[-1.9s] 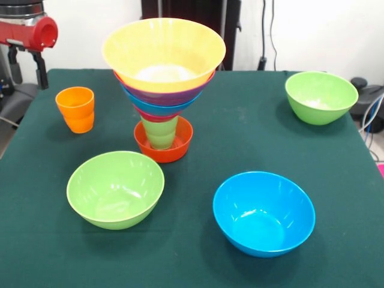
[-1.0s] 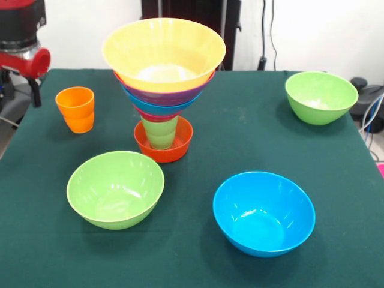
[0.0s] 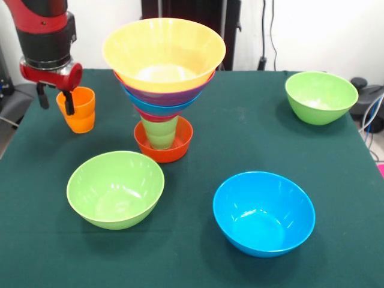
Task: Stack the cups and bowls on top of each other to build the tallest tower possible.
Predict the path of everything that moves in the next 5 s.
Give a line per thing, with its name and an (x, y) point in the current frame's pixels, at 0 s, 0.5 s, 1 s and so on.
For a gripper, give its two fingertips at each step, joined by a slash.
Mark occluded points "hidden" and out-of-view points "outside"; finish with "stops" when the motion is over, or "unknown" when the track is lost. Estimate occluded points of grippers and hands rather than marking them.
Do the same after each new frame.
gripper: (70, 115)/(52, 110) (63, 111)/(44, 106) (58, 107)/(39, 101) (64, 100)/(46, 94) (81, 86)/(64, 81) (90, 86)/(73, 81) (94, 109)/(78, 104) (81, 101)/(64, 95) (67, 89)/(50, 82) (68, 75)/(50, 68) (71, 71)/(53, 64)

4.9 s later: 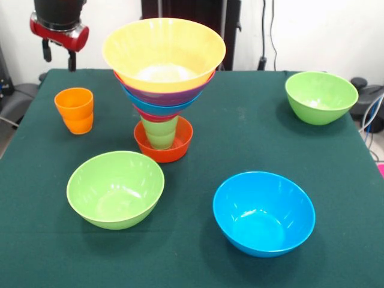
orange cup: (75, 110) (75, 110) (75, 110) (75, 110) (75, 110) (75, 110) (78, 107) (78, 106) (76, 112) (75, 114) (69, 104)
gripper: (71, 71)/(53, 64) (74, 73)/(56, 66) (77, 78)/(60, 71) (76, 82)/(59, 75) (70, 84)/(52, 77) (67, 88)/(50, 81) (78, 99)/(61, 92) (82, 115)/(65, 109) (67, 120)/(62, 119) (64, 122)/(61, 121) (55, 112)/(55, 112)

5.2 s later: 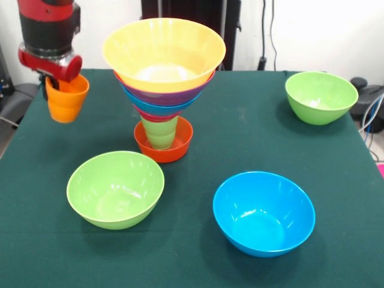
orange cup: (67, 97) (73, 67) (72, 41) (59, 15) hidden hidden hidden (181, 1) (173, 19) (163, 44) (179, 49)
gripper: (54, 105)/(54, 105) (62, 73)/(62, 73) (60, 52)/(60, 52) (43, 23)/(43, 23) outside outside outside outside (149, 31)/(149, 31) (142, 55)/(142, 55) (159, 59)/(159, 59)

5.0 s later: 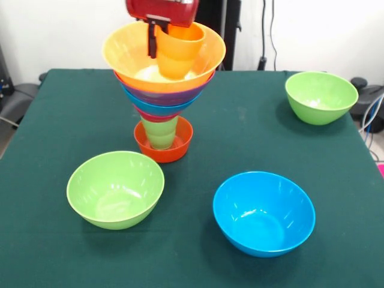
orange cup: (179, 49) (197, 49) (183, 56) (162, 66) (151, 69) (150, 68) (157, 60) (161, 58) stops
large yellow bowl: (164, 57) (164, 57) (162, 58) (157, 62) (154, 63) (153, 63) (159, 60) (163, 59) stops
purple bowl: (164, 76) (164, 76) (162, 78) (158, 81) (155, 82) (155, 82) (159, 78) (162, 77) stops
gripper: (159, 59)/(159, 59) (179, 58)/(179, 58) (164, 67)/(164, 67) (139, 77)/(139, 77) (132, 76)/(132, 76) (134, 74)/(134, 74) (141, 67)/(141, 67) (147, 63)/(147, 63) (147, 63)/(147, 63) (148, 63)/(148, 63) (148, 67)/(148, 67)

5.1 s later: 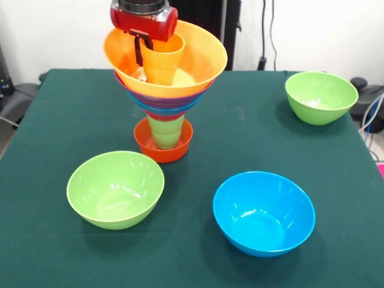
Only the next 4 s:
orange cup: (161, 58) (158, 58) (155, 57) (155, 57) (157, 57) (160, 57) (175, 53) (185, 42) (186, 40)
large yellow bowl: (166, 59) (160, 59) (157, 59) (157, 59) (158, 60) (162, 59) (176, 57) (193, 50) (191, 53)
purple bowl: (164, 77) (160, 77) (157, 77) (158, 77) (159, 77) (163, 77) (175, 73) (190, 62) (189, 62)
blue bowl: (165, 89) (161, 89) (159, 89) (159, 89) (160, 89) (164, 89) (173, 86) (187, 76) (187, 74)
small pink bowl: (165, 107) (163, 107) (162, 107) (162, 107) (163, 107) (165, 106) (172, 104) (181, 95) (181, 93)
green cup: (166, 128) (164, 128) (163, 128) (163, 128) (164, 128) (166, 127) (169, 125) (175, 116) (176, 113)
small red-orange bowl: (163, 139) (163, 139) (163, 139) (163, 139) (163, 139) (163, 139) (163, 139) (167, 133) (172, 124)
gripper: (147, 67)/(147, 67) (144, 66)/(144, 66) (144, 66)/(144, 66) (145, 67)/(145, 67) (147, 69)/(147, 69) (150, 69)/(150, 69) (163, 63)/(163, 63) (172, 55)/(172, 55) (177, 45)/(177, 45)

